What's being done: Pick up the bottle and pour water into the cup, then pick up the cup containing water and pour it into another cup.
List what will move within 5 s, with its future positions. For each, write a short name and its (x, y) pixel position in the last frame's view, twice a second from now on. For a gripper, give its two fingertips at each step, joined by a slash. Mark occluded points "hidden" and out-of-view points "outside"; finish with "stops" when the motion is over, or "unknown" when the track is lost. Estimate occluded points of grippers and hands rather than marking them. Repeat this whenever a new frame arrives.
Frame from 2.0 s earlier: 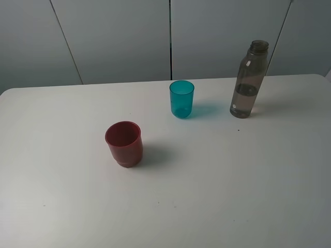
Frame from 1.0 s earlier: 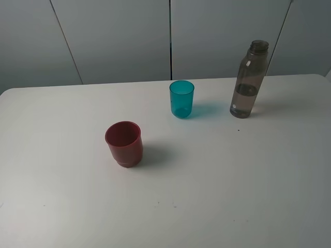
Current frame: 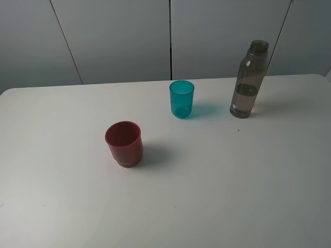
black robot gripper: outside outside outside outside (236, 102)/(238, 99) (230, 102)/(234, 99) (234, 100)/(239, 98) (234, 99)/(248, 97) (226, 94)/(255, 91) (225, 89)/(257, 87) (227, 87)/(260, 85)

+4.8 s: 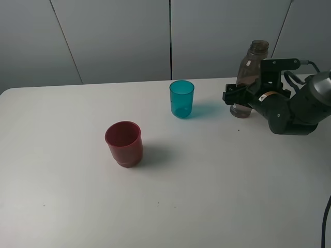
smoky transparent bottle: (249, 80) (249, 80) (248, 80) (248, 80) (245, 70) (236, 59) (219, 55) (209, 59) (211, 61) (213, 62) (216, 63)
black robot gripper: (227, 87)/(260, 85) (227, 87)/(260, 85) (230, 86)/(258, 84) (232, 84)/(257, 83) (229, 77)/(254, 75) (219, 68)/(245, 64) (204, 66)/(230, 58) (199, 72)/(221, 57) (203, 74)/(220, 56) (209, 76)/(219, 54) (215, 77)/(220, 52)

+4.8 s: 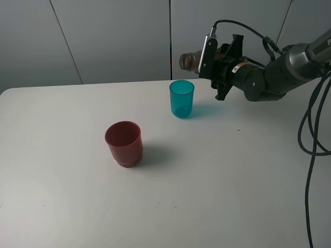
smoky transparent bottle: (215, 63) (217, 63) (220, 62) (222, 61) (223, 61) (223, 60) (223, 59) (222, 55) (222, 53) (222, 52) (220, 48)
black robot gripper: (214, 77)/(219, 52) (216, 76)/(220, 51) (219, 75)/(221, 49) (222, 74)/(222, 48) (225, 73)/(222, 48) (227, 72)/(221, 47) (227, 72)/(221, 47) (226, 68)/(220, 43) (227, 65)/(219, 41) (228, 64)/(218, 41) (226, 59)/(215, 37)

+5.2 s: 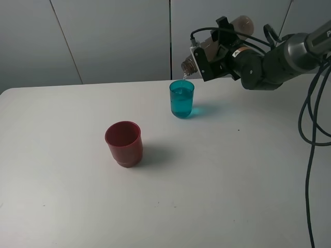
smoky transparent bottle: (219, 45) (214, 43) (215, 42) (216, 41) (220, 40) (246, 40) (256, 55) (255, 63) (255, 66) (255, 69) (256, 70)
black robot gripper: (225, 56)/(213, 34) (222, 53)/(208, 33) (219, 54)/(214, 32) (215, 54)/(220, 30) (212, 54)/(230, 34) (231, 50)/(258, 43) (239, 63)/(266, 60) (239, 70)/(266, 67) (239, 74)/(266, 69) (236, 79)/(264, 75) (229, 92)/(257, 86)

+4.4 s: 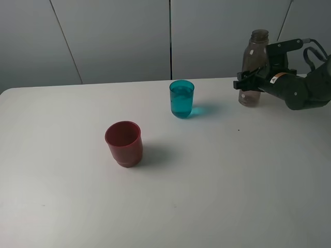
black robot gripper: (238, 75)/(266, 72) (231, 89)/(259, 83) (224, 102)/(252, 94) (212, 111)/(240, 102) (185, 109)/(211, 101) (173, 112)/(197, 104) (171, 111)/(196, 102) (171, 110)/(195, 101) (171, 111)/(195, 101) (170, 106)/(194, 96) (169, 108)/(193, 97)

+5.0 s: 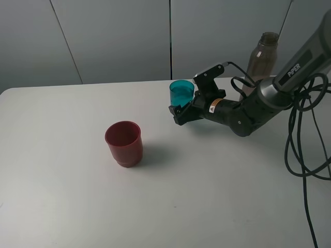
teal transparent cup: (182, 99) (182, 99) (182, 99) (182, 99) (183, 98) (182, 97) (172, 89) (155, 84) (144, 90) (141, 94) (138, 98)
black robot gripper: (169, 108)/(193, 97) (167, 107)/(193, 96) (165, 105)/(192, 95) (164, 103)/(191, 94) (166, 101)/(192, 94) (166, 100)/(191, 93) (157, 95)/(182, 85) (139, 94)/(164, 80) (131, 102)/(150, 83) (134, 107)/(143, 83) (138, 111)/(135, 84)

